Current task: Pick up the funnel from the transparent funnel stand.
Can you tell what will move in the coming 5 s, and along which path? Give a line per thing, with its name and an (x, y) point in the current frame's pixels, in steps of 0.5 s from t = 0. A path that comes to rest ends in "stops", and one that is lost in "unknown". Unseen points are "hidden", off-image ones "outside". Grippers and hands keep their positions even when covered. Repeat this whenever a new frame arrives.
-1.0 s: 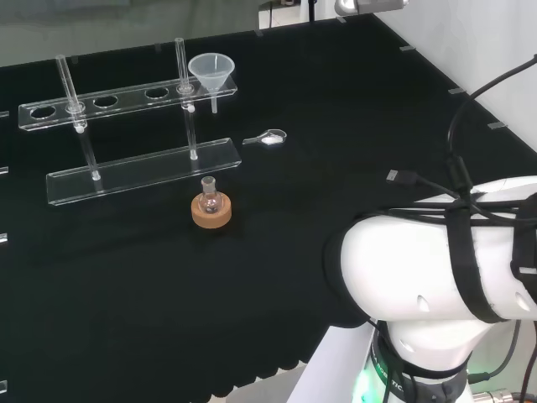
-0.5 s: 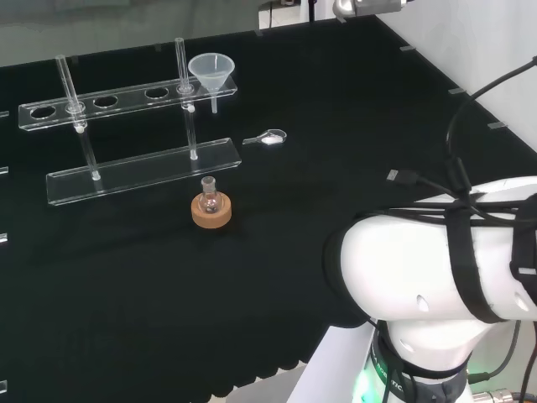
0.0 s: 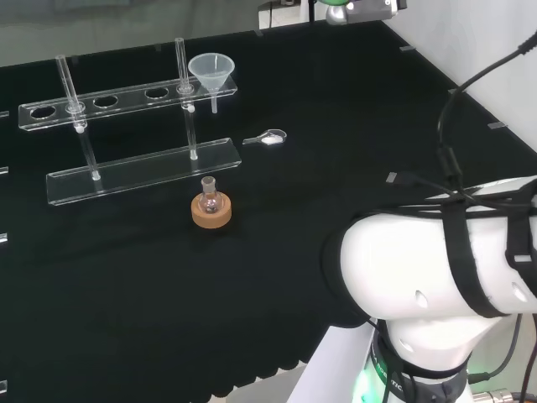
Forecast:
robot's hand: outside outside outside outside (216, 14) (206, 33) (198, 49) (197, 58) (205, 60) (202, 66) (214, 65)

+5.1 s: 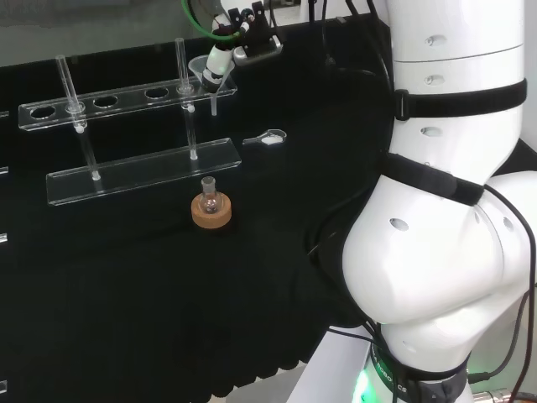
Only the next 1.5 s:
translucent plastic funnel: (211, 77) (211, 77) (210, 71) (208, 64)
robot's hand: (214, 65) (210, 69) (215, 76) (214, 67)

